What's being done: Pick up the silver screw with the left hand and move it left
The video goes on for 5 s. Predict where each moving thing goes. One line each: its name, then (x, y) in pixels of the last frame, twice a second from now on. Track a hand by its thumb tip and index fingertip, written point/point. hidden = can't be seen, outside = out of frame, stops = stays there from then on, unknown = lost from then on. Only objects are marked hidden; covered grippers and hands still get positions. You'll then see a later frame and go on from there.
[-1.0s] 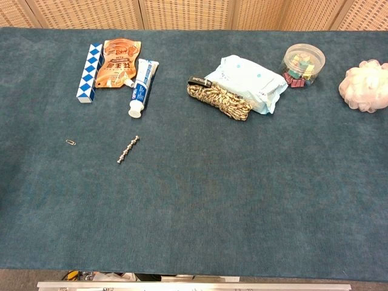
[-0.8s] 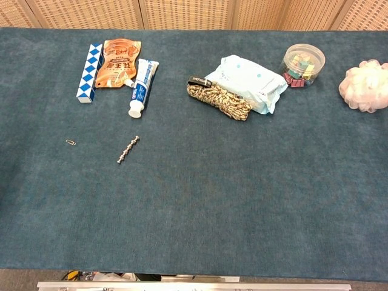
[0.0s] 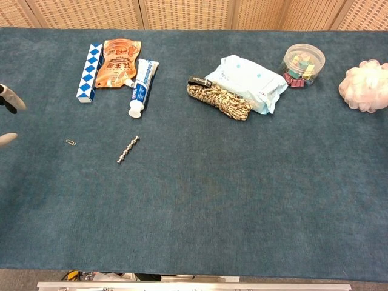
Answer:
left robot hand: (16, 135)/(25, 109) (54, 149)/(70, 131) (82, 149)/(108, 143) (96, 163)/(124, 158) (99, 167)/(125, 163) (95, 158)/(120, 154) (94, 148)/(116, 142) (108, 143)/(114, 135) (113, 143)/(116, 136) (118, 142)/(121, 134) (117, 142)/(119, 136)

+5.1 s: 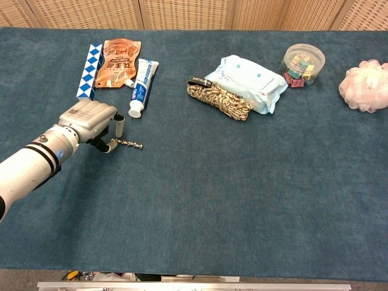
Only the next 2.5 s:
silver screw: (127, 144) (127, 144) (128, 142) (123, 134) (106, 121) (78, 124)
left robot hand: (116, 142)/(118, 136) (117, 144)/(118, 138) (118, 145)/(118, 139) (112, 137)/(111, 132) (95, 122)/(93, 117) (65, 126)/(64, 121)

